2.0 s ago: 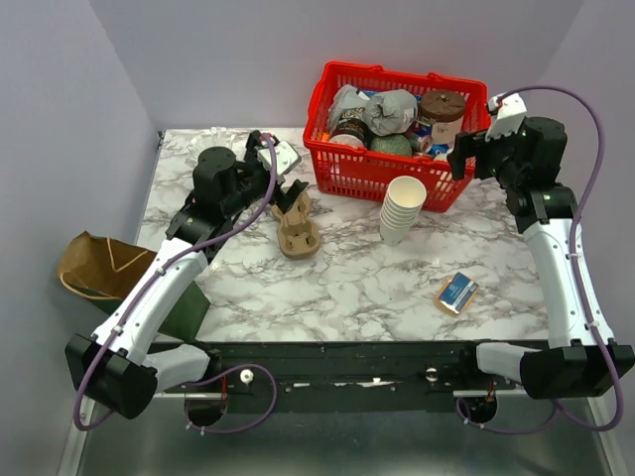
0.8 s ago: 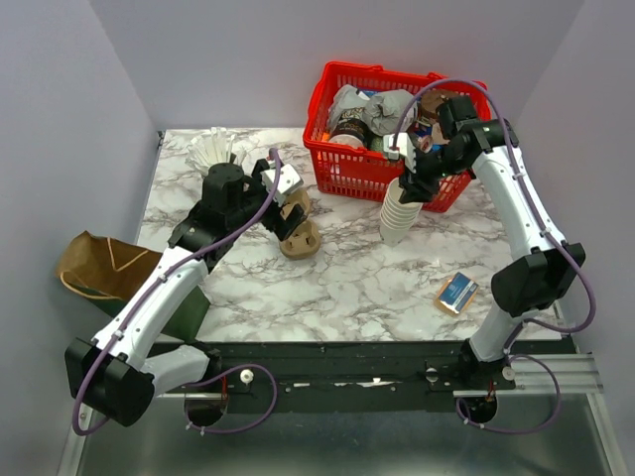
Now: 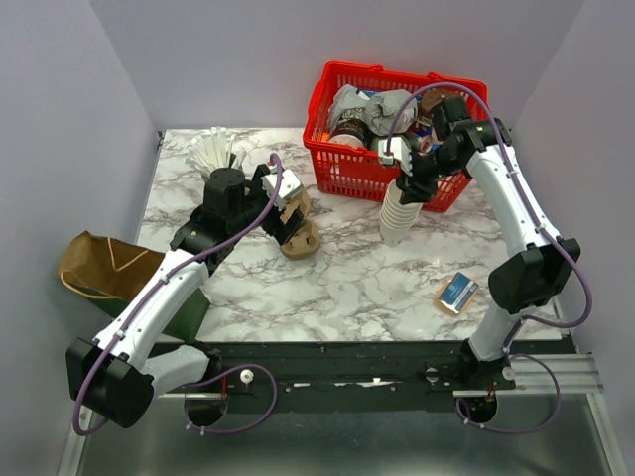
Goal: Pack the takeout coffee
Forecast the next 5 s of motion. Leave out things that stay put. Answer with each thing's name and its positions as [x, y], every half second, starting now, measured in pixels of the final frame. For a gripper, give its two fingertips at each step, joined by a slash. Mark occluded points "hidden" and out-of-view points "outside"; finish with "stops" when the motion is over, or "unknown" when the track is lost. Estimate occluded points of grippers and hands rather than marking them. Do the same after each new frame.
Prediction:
white paper cup: [403, 200] [403, 200] [403, 200] [401, 203] [405, 203] [399, 172] [359, 249] [356, 262] [354, 273] stops
robot's left gripper: [285, 192]/[306, 220] [285, 192]/[307, 220] [286, 192]/[307, 220] [287, 193]/[308, 221] [289, 196]/[310, 222] [291, 193]/[313, 218] [263, 171]/[293, 186] [251, 196]/[281, 214] [246, 214]/[273, 235] [247, 221]/[272, 240] [235, 209]/[254, 220]
robot's right gripper: [400, 203]/[399, 190] [401, 215]/[401, 202] [401, 213]/[401, 208] [403, 212]/[403, 212] [410, 209]/[410, 209] [409, 175]/[409, 175] [367, 247]/[367, 247] [361, 270]/[361, 270] [361, 277]/[360, 274] [370, 274]/[366, 265] [372, 212]/[380, 188]

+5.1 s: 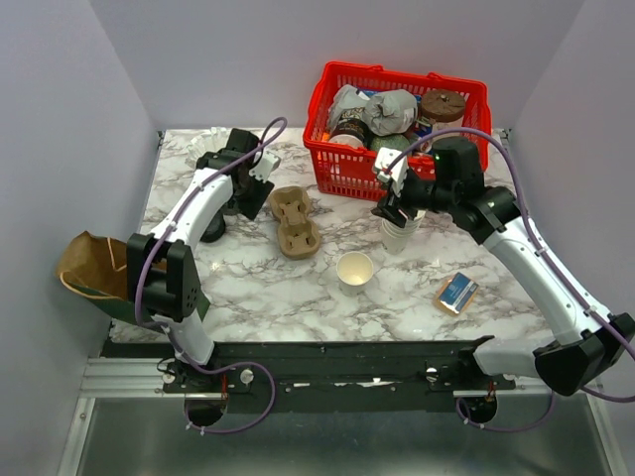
black cup lid: [208, 225] [208, 225] [208, 225] [208, 225] [208, 225] [208, 225] [208, 225] [208, 225] [251, 219] [320, 224] [346, 234]
robot's left gripper: [233, 208]/[251, 218] [220, 231]/[232, 238] [218, 222]/[228, 228] [216, 223]/[220, 225] [218, 223]/[218, 223] [219, 226]/[219, 226] [221, 225]/[221, 225] [221, 222]/[221, 222] [250, 223]/[250, 223] [322, 230]/[322, 230] [354, 232]/[354, 232]
robot's right gripper: [372, 211]/[380, 188] [373, 213]/[381, 190] [371, 214]/[379, 191] [372, 214]/[379, 192] [372, 215]/[379, 192] [372, 215]/[379, 192] [371, 215]/[378, 192] [371, 215]/[378, 193] [370, 219]/[376, 197] [388, 210]/[400, 189] [397, 221]/[410, 205]

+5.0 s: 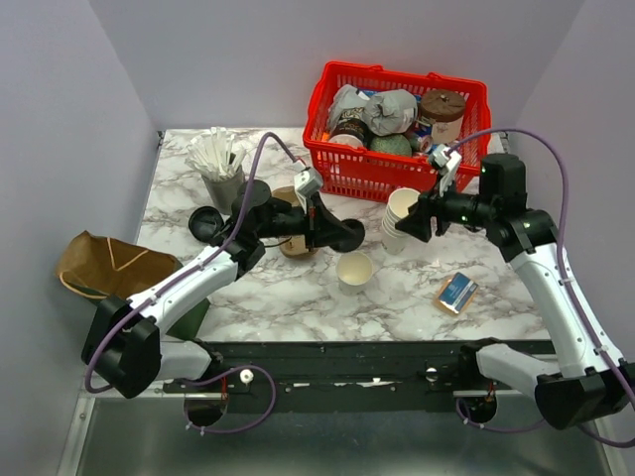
white paper cup: [354, 273] [354, 273] [354, 273] [354, 273] [354, 273] [361, 277] [374, 284] stops
black cup lid: [347, 235] [340, 245] stops
robot's left gripper: [356, 233]/[356, 233] [360, 241]/[360, 241] [314, 209]/[323, 219] [304, 214]/[316, 226] [308, 202]/[319, 214] [310, 200]/[324, 222] [327, 219]/[328, 246] [340, 227]/[333, 254] [347, 233]/[335, 258] [350, 233]/[337, 258] [348, 238]/[335, 262]
robot's right gripper: [396, 225]/[409, 210] [393, 245]/[404, 231] [383, 267]/[384, 239] [368, 296]/[358, 273] [365, 287]/[360, 278] [370, 285]/[370, 283] [384, 299]/[382, 294] [395, 286]/[388, 261] [427, 205]/[446, 181] [421, 206]/[440, 183] [415, 209]/[433, 186]

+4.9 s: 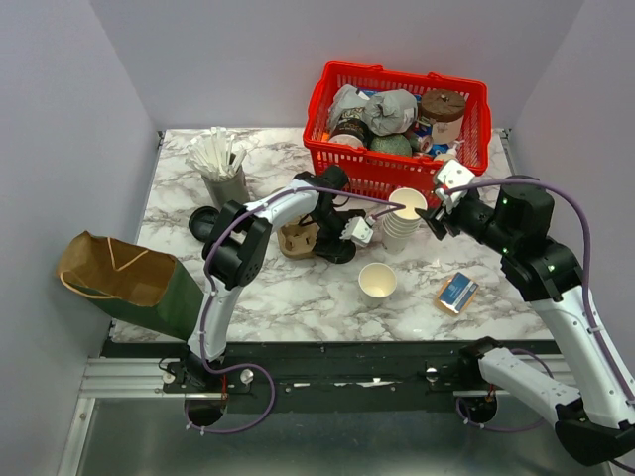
black cup lid: [339, 248] [339, 249] [341, 251] [356, 261] [370, 270] [380, 277] [381, 277] [380, 279] stops
robot's left gripper: [348, 238]/[335, 262] [348, 239]/[336, 261] [346, 241]/[336, 262] [352, 225]/[341, 253] [383, 264]/[369, 291] [388, 262]/[376, 289] [389, 262]/[376, 289] [387, 265]/[374, 291] stops
robot's right gripper: [416, 208]/[434, 185] [415, 210]/[433, 187] [414, 211]/[432, 188] [419, 205]/[439, 184] [426, 212]/[447, 195] [421, 225]/[441, 210] [420, 228]/[439, 213] [419, 230]/[438, 214] [419, 232]/[438, 216] stops

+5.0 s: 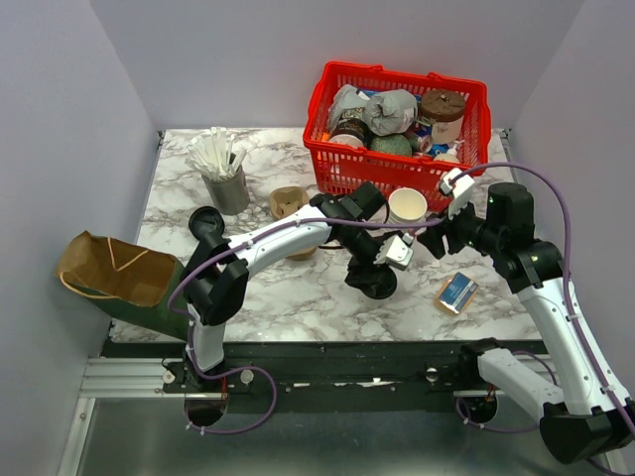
robot's left gripper: [388, 268]/[375, 295] [389, 267]/[376, 296] [388, 268]/[376, 297] [387, 260]/[378, 291] [348, 256]/[360, 270] [359, 251]/[369, 255] [359, 256]/[369, 260] [359, 261]/[369, 266] [358, 264]/[368, 269] [357, 271]/[368, 275] [358, 271]/[368, 275]
robot's right gripper: [418, 236]/[437, 221] [413, 242]/[432, 228] [405, 251]/[423, 241] [398, 261]/[414, 254] [389, 277]/[403, 274] [385, 275]/[394, 273] [388, 281]/[396, 277] [389, 280]/[398, 276] [387, 277]/[396, 274] stops

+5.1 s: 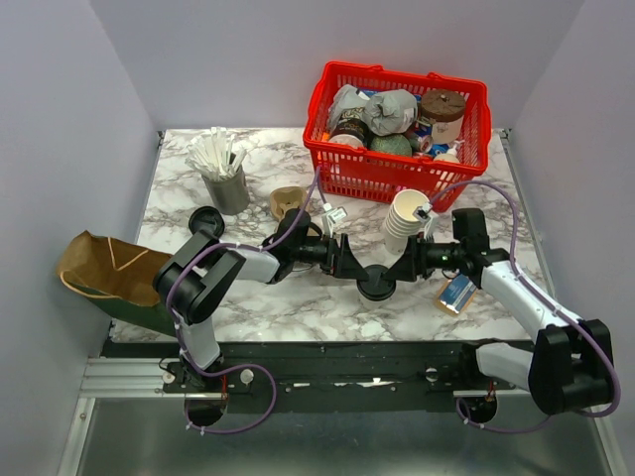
stack of white paper cups: [404, 222] [404, 221] [404, 221] [404, 221] [404, 221] [403, 218] [396, 208] stops
robot's right gripper: [385, 274]/[392, 271] [385, 279]/[395, 273] [390, 263]/[403, 255] [399, 255]/[408, 243] [408, 255]/[410, 250] [403, 245]/[404, 242] [401, 235]/[402, 229] [402, 243]/[413, 227] [390, 268]/[397, 265] [393, 274]/[398, 271] [396, 272]/[409, 266]

